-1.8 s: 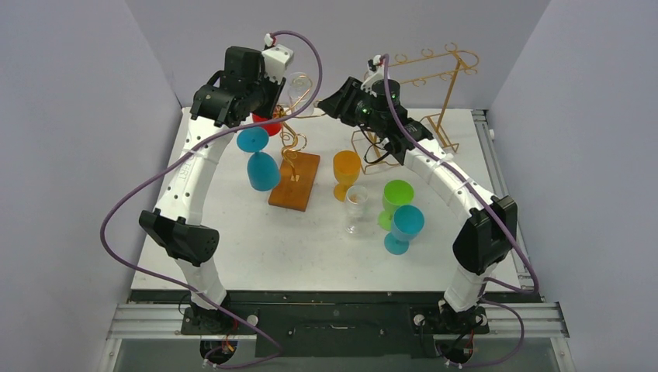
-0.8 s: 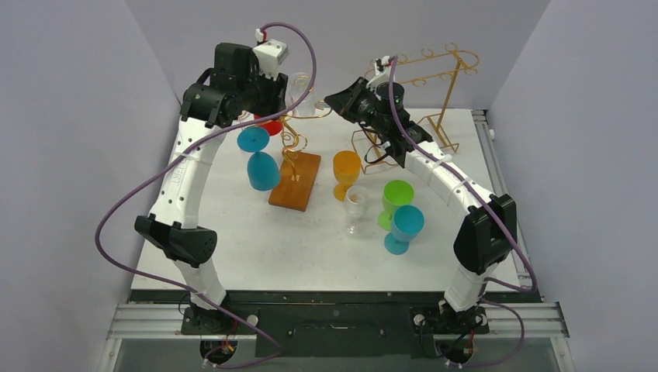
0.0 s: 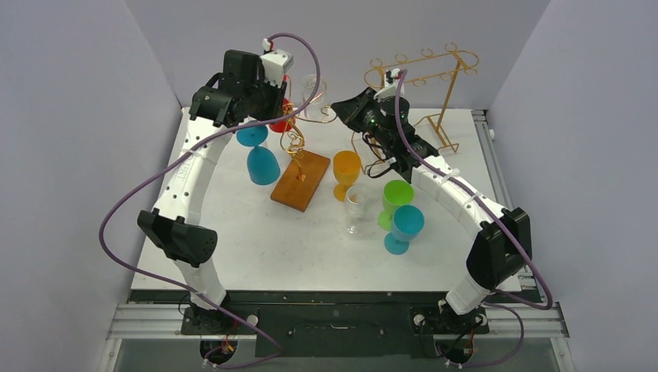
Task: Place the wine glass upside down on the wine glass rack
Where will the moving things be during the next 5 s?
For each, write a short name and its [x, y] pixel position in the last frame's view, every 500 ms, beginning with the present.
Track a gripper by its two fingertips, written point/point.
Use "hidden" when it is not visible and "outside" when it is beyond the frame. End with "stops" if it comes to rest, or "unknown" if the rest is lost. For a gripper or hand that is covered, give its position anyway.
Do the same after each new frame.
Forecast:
clear wine glass: [356, 210] [356, 210] [356, 210] [356, 210] [355, 209] [351, 204] [348, 199] [343, 193] [334, 175] [324, 158] [315, 147]
robot's left gripper: [276, 112]/[281, 114] [275, 110]/[280, 112] [268, 99]/[278, 104] [254, 93]/[285, 111] [222, 111]/[257, 128] [218, 125]/[253, 141] [229, 134]/[261, 151] [238, 140]/[267, 159] [255, 154]/[279, 175] [276, 160]/[294, 173] [287, 158]/[288, 159]
robot's right gripper: [332, 107]/[333, 108] [332, 115]/[334, 116] [333, 125]/[350, 131] [348, 162]/[374, 161] [340, 202]/[358, 195] [341, 204]/[353, 199] [344, 205]/[346, 203] [341, 182]/[343, 181] [341, 150]/[343, 149] [335, 138]/[338, 137] [326, 144]/[328, 143]

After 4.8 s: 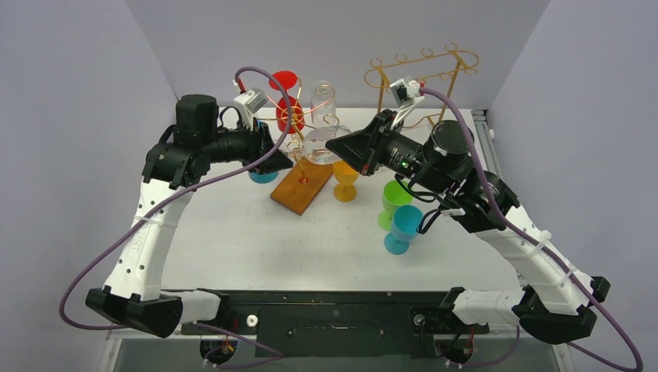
clear wine glass: [318, 146] [311, 149] [303, 152] [300, 156] [299, 157] [298, 158] [289, 175] [288, 184] [289, 185] [289, 182] [295, 177]
robot's left gripper: [287, 159]/[292, 162] [279, 153]/[281, 154] [268, 143]/[270, 145] [264, 136]/[266, 138] [261, 128]/[263, 130] [259, 126]/[261, 129] [263, 131]/[265, 134] [268, 136]/[269, 140] [269, 136]/[270, 140] [271, 136]/[272, 140] [269, 118]/[284, 162]
robot's right gripper: [327, 142]/[329, 141] [322, 157]/[324, 156] [316, 170]/[326, 163] [324, 170]/[335, 163] [332, 172]/[346, 164] [344, 177]/[361, 167] [308, 188]/[323, 171] [297, 206]/[309, 185] [290, 213]/[300, 191] [286, 217]/[293, 198] [292, 211]/[303, 194]

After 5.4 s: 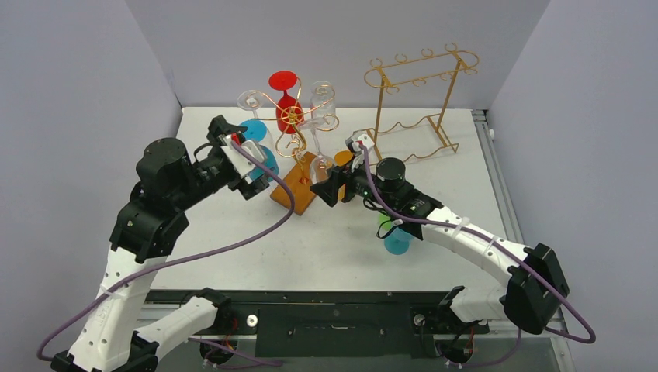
clear wine glass: [320, 159] [307, 158] [295, 160] [289, 165] [287, 167] [292, 172] stops
robot's left gripper: [248, 129]/[273, 166] [229, 136]/[262, 167] [224, 139]/[258, 167] [218, 134]/[254, 159] [216, 132]/[253, 157] [216, 132]/[253, 156] [217, 132]/[253, 155] [224, 127]/[259, 152] [240, 122]/[272, 147] [236, 112]/[271, 135] [233, 109]/[269, 131]
robot's right gripper: [312, 187]/[327, 174] [304, 186]/[319, 175] [290, 185]/[305, 173] [284, 191]/[298, 177] [281, 194]/[295, 178] [285, 196]/[300, 181] [286, 192]/[301, 177] [285, 193]/[303, 178] [296, 202]/[315, 186] [322, 180]/[344, 169] [350, 177]/[370, 176]

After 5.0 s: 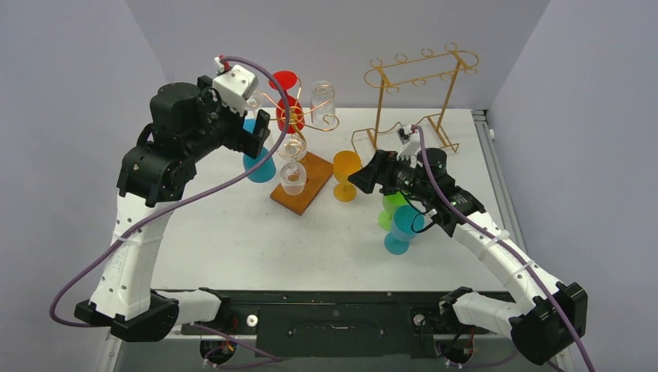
gold rack with wooden base: [298, 155] [298, 155] [298, 155] [298, 155] [298, 155] [298, 155] [296, 156] [294, 157] [295, 157] [294, 144] [294, 138]
clear wine glass: [292, 171] [291, 171] [293, 171] [294, 170] [292, 171] [291, 171] [286, 170] [274, 167] [261, 143] [271, 124] [280, 124]
blue wine glass: [258, 154] [257, 154] [257, 154] [257, 154] [257, 154] [258, 153] [254, 151] [249, 148] [267, 131] [257, 124] [250, 119]
red wine glass: [288, 105] [288, 105] [288, 105] [288, 105] [288, 105] [289, 105] [290, 105] [292, 104] [311, 107] [312, 109] [305, 117]
clear stemmed glass: [256, 115] hidden hidden hidden hidden hidden hidden hidden [282, 97] [277, 107] [271, 113]
robot's left gripper: [233, 109]/[269, 131] [244, 107]/[277, 128] [268, 101]/[298, 119] [276, 106]/[301, 120] [283, 109]/[300, 118] [289, 112]/[298, 117] [286, 112]/[291, 114] [280, 111]/[283, 112] [274, 109]/[279, 111] [276, 117]/[280, 119] [268, 121]/[275, 123]
robot's right gripper: [350, 177]/[370, 176] [360, 152]/[379, 151] [347, 130]/[363, 131] [345, 117]/[361, 117] [336, 117]/[346, 118] [333, 119]/[336, 119] [329, 120]/[331, 120] [317, 124]/[319, 124] [294, 158]/[296, 157] [309, 155]/[312, 155] [314, 160]/[318, 159]

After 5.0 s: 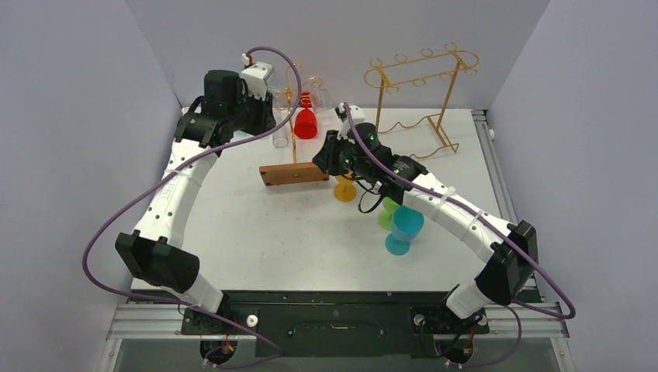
gold rack with wooden base: [294, 138] [294, 138] [294, 138] [294, 138] [294, 138] [291, 139] [282, 141] [275, 142] [271, 138] stops
blue wine glass: [250, 119] [249, 119] [250, 120] [253, 120] [254, 120] [258, 119] [265, 119] [266, 117] [269, 100] [276, 92] [283, 98]
red wine glass: [305, 117] [302, 118] [302, 118] [302, 118] [302, 118] [305, 118] [312, 119] [314, 126] [317, 118] [324, 111] [329, 122]
clear ribbed goblet: [319, 98] [319, 98] [319, 98] [319, 98] [319, 98] [321, 101] [328, 111] [326, 114] [316, 103] [315, 101] [317, 110]
robot's left gripper: [269, 121]/[275, 123] [267, 119]/[278, 123] [267, 116]/[289, 121] [281, 106]/[298, 105] [283, 112]/[298, 110] [292, 109]/[297, 108] [293, 109]/[295, 109] [295, 113]/[296, 113] [284, 100]/[286, 100] [284, 93]/[286, 93] [286, 103]/[287, 104]
robot's right gripper: [314, 160]/[318, 159] [319, 157]/[324, 156] [322, 154]/[331, 153] [338, 136]/[347, 135] [340, 136]/[349, 135] [344, 138]/[349, 137] [342, 141]/[345, 141] [340, 143]/[343, 143] [339, 132]/[341, 131] [342, 118]/[345, 117] [353, 94]/[360, 92]

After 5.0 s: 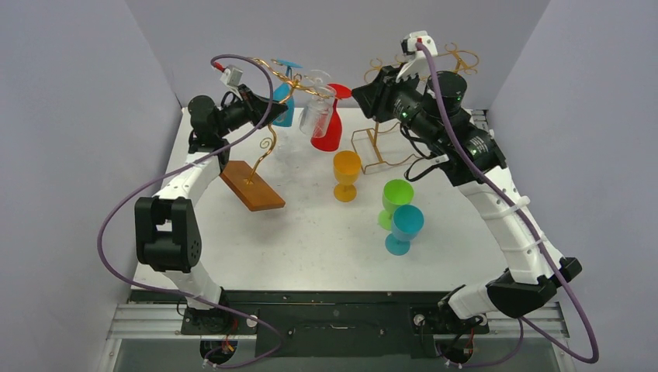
gold rack with wooden base: [267, 142] [264, 148] [261, 153] [259, 156] [257, 157] [257, 158] [257, 158] [257, 158] [257, 159] [261, 164] [269, 170]
clear wine glass: [288, 125] [290, 140] [298, 152] [311, 162] [317, 158] [315, 153] [311, 152] [314, 152] [312, 151] [308, 152] [305, 159]
blue wine glass: [284, 99] [282, 100] [281, 101] [282, 102] [282, 103] [282, 105] [280, 104] [280, 104] [281, 106] [289, 113] [300, 121]
red wine glass: [329, 122] [329, 132] [330, 139] [331, 142] [331, 145] [330, 147] [330, 146] [331, 146] [329, 147] [327, 153] [329, 161]
clear ribbed goblet: [317, 111] [313, 124] [311, 134] [311, 139] [314, 146] [313, 148] [312, 146] [313, 147] [310, 145] [305, 147] [302, 158]
robot's left gripper: [285, 103]/[287, 104] [282, 109]/[283, 110] [280, 116]/[281, 118] [280, 119]/[281, 121] [280, 121]/[281, 123] [279, 122]/[280, 124] [278, 122]/[279, 123] [278, 123]/[279, 124] [278, 123]/[279, 125] [276, 121]/[278, 124] [271, 119]/[278, 130]
robot's right gripper: [354, 90]/[362, 88] [326, 76]/[339, 74] [304, 84]/[315, 82] [289, 95]/[296, 92] [279, 103]/[286, 100] [290, 98]/[302, 94] [297, 98]/[314, 93] [288, 102]/[301, 98] [284, 100]/[286, 99] [283, 105]/[285, 103] [290, 118]/[293, 116]

